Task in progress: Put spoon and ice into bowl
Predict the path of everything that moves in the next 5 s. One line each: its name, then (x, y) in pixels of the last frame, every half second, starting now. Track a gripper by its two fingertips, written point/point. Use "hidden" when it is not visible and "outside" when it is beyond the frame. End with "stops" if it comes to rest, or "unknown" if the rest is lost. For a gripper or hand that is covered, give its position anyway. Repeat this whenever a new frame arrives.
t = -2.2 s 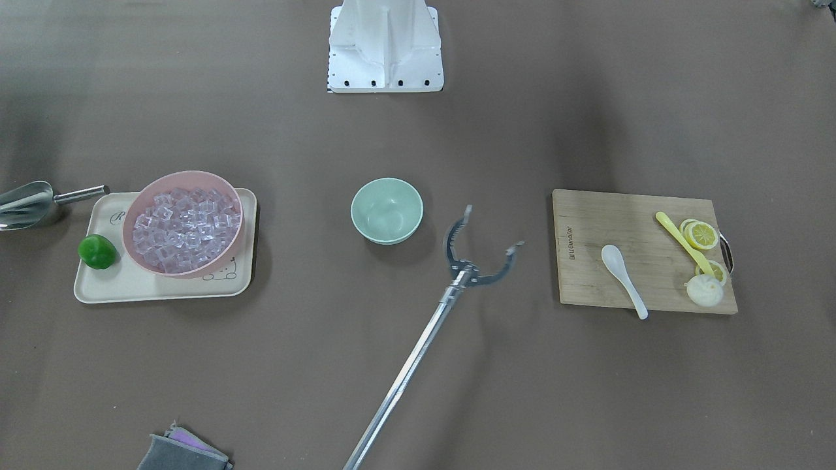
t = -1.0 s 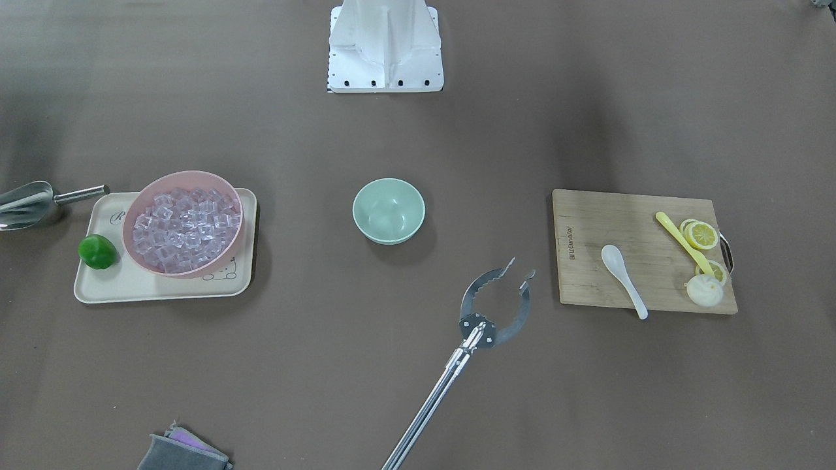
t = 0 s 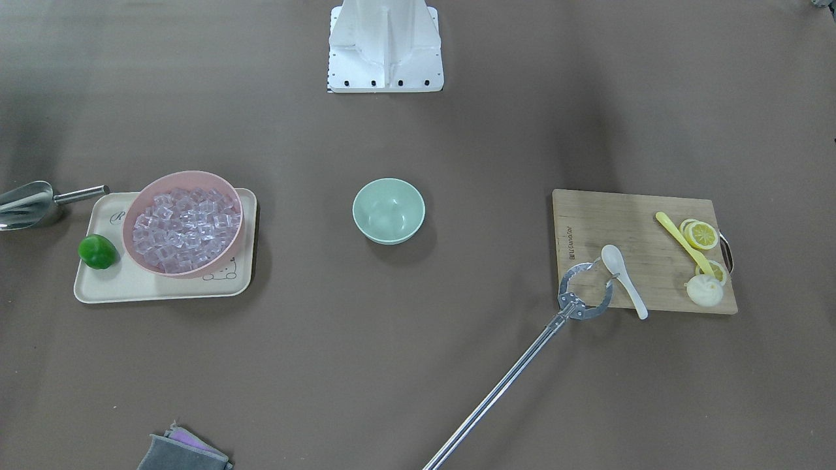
white spoon: (623, 278) (621, 267) (618, 257) (620, 252) stops
metal reacher tool: (528, 356) (523, 346) (518, 335) hidden hidden hidden hidden hidden hidden hidden hidden
robot's left gripper: outside outside outside outside/(835, 147) outside outside outside/(799, 188) (730, 224)/(683, 225) (653, 234)/(614, 240) (635, 247)/(604, 252) (630, 252)/(610, 256)
robot's right gripper: outside outside outside outside outside outside outside (36, 218)/outside (87, 217)/(30, 233) (101, 215)/(44, 230) (102, 214)/(45, 230)

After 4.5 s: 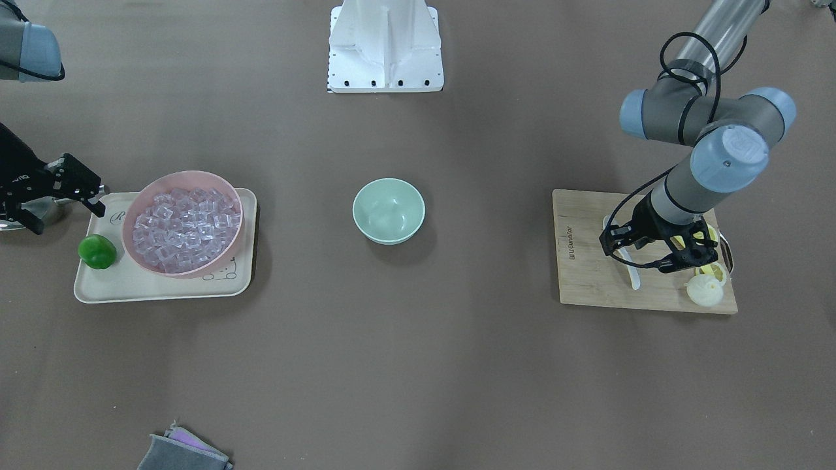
white spoon: (622, 249) (622, 249) (622, 249) (605, 246) (553, 238) (452, 223) (417, 221) (400, 223) (388, 225) stops
robot's left gripper: (635, 247)/(604, 253) (629, 252)/(611, 256) (625, 254)/(614, 256) (614, 254)/(612, 255) (557, 240)/(554, 241) (445, 217)/(442, 217) (394, 216)/(391, 216) (410, 219)/(390, 218) (467, 228)/(421, 227) (497, 239)/(450, 240) (509, 244)/(462, 244)
robot's right gripper: (101, 215)/(45, 230) (102, 214)/(45, 230) (100, 214)/(44, 229) (102, 212)/(46, 227) (120, 209)/(63, 224) (145, 206)/(90, 222) (157, 204)/(103, 220) (166, 201)/(114, 218) (185, 201)/(141, 217) (189, 204)/(162, 220) (179, 204)/(155, 222)

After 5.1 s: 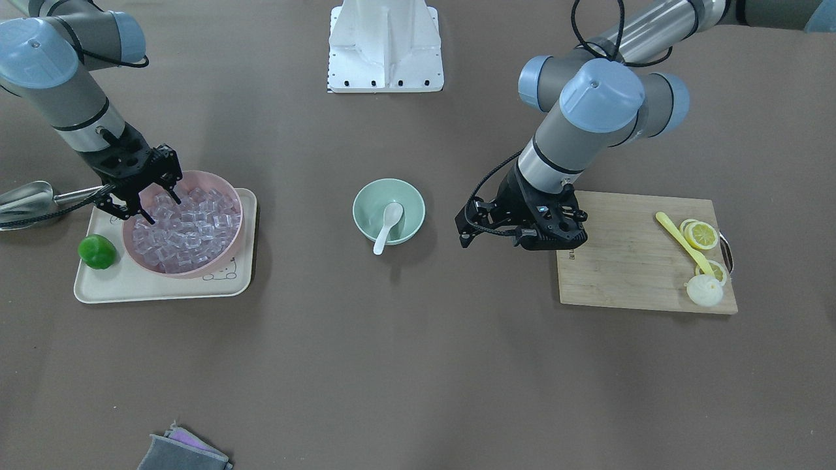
clear ice cube: (162, 214) (162, 214) (171, 212) (196, 206) (222, 199) (334, 193) (375, 203) (385, 211) stops
robot's left gripper: (509, 244)/(463, 244) (512, 245)/(465, 246) (512, 245)/(466, 246) (513, 247)/(467, 247) (555, 260)/(506, 256) (656, 259)/(607, 251) (685, 262)/(637, 256) (705, 263)/(657, 256) (808, 251)/(756, 238) outside outside
robot's right gripper: (178, 205)/(153, 223) (175, 210)/(152, 228) (172, 215)/(155, 227) (167, 215)/(156, 223) (219, 200)/(207, 208) (350, 196)/(338, 202) (388, 188)/(376, 194) (370, 182)/(330, 201) (207, 214)/(152, 238) outside outside

